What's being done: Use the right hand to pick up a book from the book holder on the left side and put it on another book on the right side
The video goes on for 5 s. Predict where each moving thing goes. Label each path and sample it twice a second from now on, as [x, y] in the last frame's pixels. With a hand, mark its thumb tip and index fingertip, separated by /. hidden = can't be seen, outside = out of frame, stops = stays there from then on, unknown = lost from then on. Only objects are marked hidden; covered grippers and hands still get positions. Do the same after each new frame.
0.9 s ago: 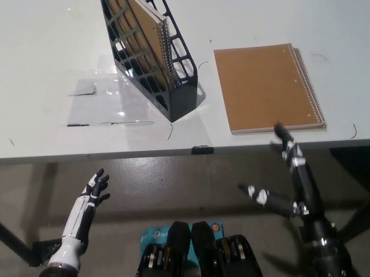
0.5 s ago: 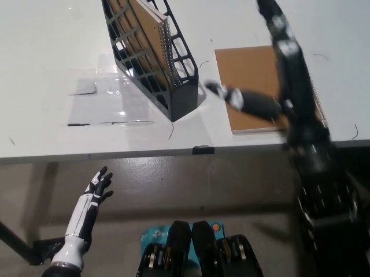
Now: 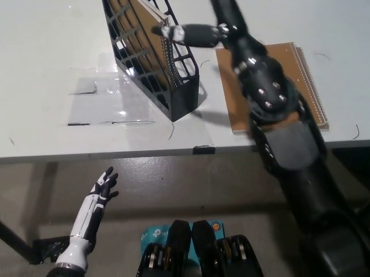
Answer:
brown spiral notebook: [145, 42] [145, 42] [145, 42] [144, 41] [140, 39] [145, 34] [156, 28] [160, 17] [173, 7] hidden [299, 12]
left robot hand: [108, 181]/[112, 167] [117, 186]/[115, 168] [122, 188]/[117, 168] [122, 187]/[117, 167] [121, 184]/[117, 165] [120, 184]/[117, 165] [123, 186]/[118, 168] [121, 186]/[118, 169] [121, 186]/[119, 170] [125, 186]/[122, 168] [127, 188]/[124, 168]
right robot hand: [152, 30]/[202, 0] [132, 51]/[161, 0] [125, 61]/[144, 0] [130, 59]/[147, 2] [142, 36]/[155, 8] [152, 27]/[173, 7] [176, 14]/[198, 10] [184, 0]/[202, 0] outside outside outside

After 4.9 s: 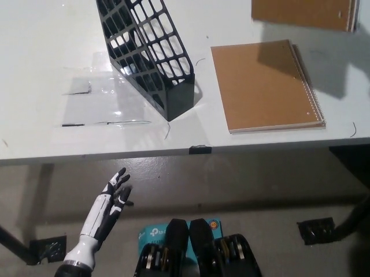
brown spiral notebook: [304, 6] [281, 36] [274, 47] [283, 59] [276, 76] [259, 85] [249, 91] stops
left robot hand: [128, 188]/[124, 168] [123, 187]/[124, 167] [121, 186]/[121, 166] [120, 186]/[121, 166] [120, 185]/[121, 165] [120, 183]/[121, 163] [120, 182]/[121, 162] [121, 178]/[122, 158] [123, 170]/[124, 150] [124, 167]/[124, 147] [122, 157]/[123, 136]
right robot hand: outside [306, 0]/[318, 0] [305, 0]/[317, 0] [319, 0]/[328, 0] [314, 22]/[327, 16] [308, 27]/[320, 15] [302, 24]/[319, 9] [300, 9]/[326, 0] [296, 36]/[326, 10] [281, 127]/[310, 72] [248, 180]/[272, 117]

